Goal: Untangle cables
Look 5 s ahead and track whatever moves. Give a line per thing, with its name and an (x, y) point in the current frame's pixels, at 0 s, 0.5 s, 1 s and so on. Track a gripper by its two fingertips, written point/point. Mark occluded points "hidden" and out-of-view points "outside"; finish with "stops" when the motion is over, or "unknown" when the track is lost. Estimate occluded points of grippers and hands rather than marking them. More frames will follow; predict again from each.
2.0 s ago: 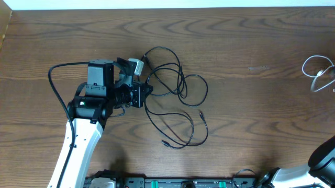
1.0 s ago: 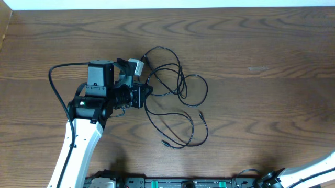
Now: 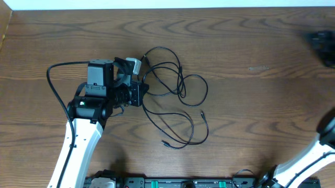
long black cable: (176, 102) (177, 101) (175, 100) (174, 99) (174, 99) (180, 97) (209, 83) (236, 59) (245, 70) (251, 91) (251, 92)
short black cable: (164, 83) (165, 82) (164, 82) (163, 81) (163, 81) (165, 80) (171, 73) (185, 71) (200, 84) (198, 99) (198, 99)
robot's left gripper: (147, 86)/(148, 86) (154, 81)/(155, 81) (147, 78)/(147, 78) (144, 77)/(145, 77) (144, 77)/(145, 77) (137, 75)/(152, 79) (134, 75)/(156, 80) (134, 77)/(156, 82) (151, 80)/(169, 88) (187, 85)/(200, 102) (196, 90)/(207, 104)
robot's right gripper: (306, 34)/(315, 48) (214, 60)/(229, 62) (190, 89)/(204, 82) (184, 95)/(197, 83) (173, 87)/(180, 79) (194, 75)/(194, 75) (248, 50)/(248, 50) outside (285, 8)/(285, 8) (271, 15)/(271, 15) (268, 22)/(268, 22)

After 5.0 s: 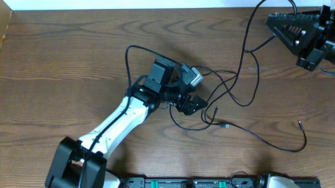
long black cable: (251, 92) (251, 92) (251, 92) (251, 92) (245, 89) (235, 85) (231, 86) (224, 88) (216, 90) (208, 91) (199, 92)
short black cable: (198, 99) (197, 99) (197, 99) (196, 99) (184, 96) (164, 91) (158, 91) (163, 90) (160, 91) (153, 92) (146, 94)
robot's left gripper: (196, 90)/(207, 104) (198, 88)/(209, 102) (199, 87)/(211, 99) (200, 89)/(211, 98) (203, 91)/(203, 91) (144, 84)/(144, 84) (124, 91)/(124, 91) (140, 80)/(140, 80) (136, 62)/(137, 63) (121, 69)/(122, 70) (124, 81)/(125, 82)
robot's right gripper: (268, 22)/(268, 22) (267, 24)/(267, 24) (267, 24)/(267, 24) (266, 25)/(266, 25) (266, 25)/(266, 25) (305, 15)/(305, 15) outside (308, 36)/(308, 36) (292, 39)/(292, 39) (233, 35)/(233, 35) (275, 30)/(275, 30)

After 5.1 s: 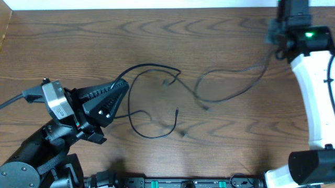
long black cable: (198, 92) (206, 93) (203, 101) (197, 110) (196, 112) stops
robot's left gripper: (126, 83)/(127, 85) (127, 81)/(128, 83) (128, 67)/(129, 68) (129, 68)/(130, 69) (129, 68)/(130, 69) (130, 70)/(131, 71) (132, 72)/(132, 73) (132, 69)/(132, 70) (134, 72)/(134, 73) stops
robot's right gripper: (294, 31)/(294, 31) (302, 36)/(302, 36) (238, 62)/(238, 62) (216, 88)/(218, 88) (205, 102)/(218, 97) (207, 107)/(223, 99) (213, 111)/(226, 97) (211, 117)/(222, 102) (215, 124)/(222, 110) (209, 112)/(217, 98) (205, 113)/(213, 95)

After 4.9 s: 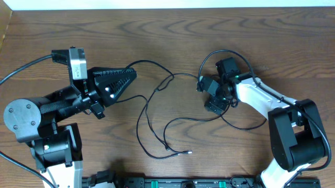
long black cable: (197, 115) (194, 119) (191, 126) (203, 122) (232, 105) (262, 88) (262, 93) (262, 98) (262, 102) stops
robot's right gripper: (207, 112)/(215, 96) (199, 112)/(202, 105) (200, 110)/(200, 110) (221, 85)/(221, 85) (296, 9)/(296, 9) outside outside outside outside (289, 77)/(307, 92) (254, 86)/(273, 79)

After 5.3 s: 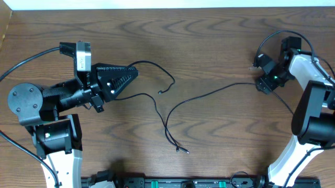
long black cable: (262, 102) (276, 89) (290, 76) (304, 70) (317, 70) (317, 70) (317, 70) (317, 70) (317, 70) (317, 70) (320, 76)
short black cable: (151, 96) (152, 93) (153, 91) (152, 89) stops
robot's right gripper: (258, 90)/(270, 81) (264, 80)/(264, 80) (298, 66)/(298, 66) outside outside outside (270, 55)/(290, 57) (273, 56)/(291, 57) (276, 45)/(291, 46) (276, 44)/(281, 45) (290, 55)/(290, 55)

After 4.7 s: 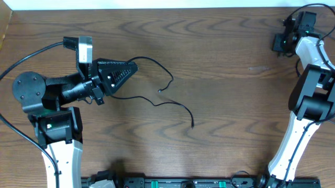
long black cable: (317, 70) (322, 79) (322, 85) (321, 84) (320, 84) (320, 84) (320, 84) (320, 84) (321, 87) (327, 102) (328, 104)
robot's right gripper: (278, 47)/(278, 47) (326, 45)/(326, 45) outside outside (309, 55)/(333, 70) (288, 74)/(310, 81) (287, 77)/(305, 83) (298, 71)/(307, 74) (301, 71)/(301, 71) outside outside

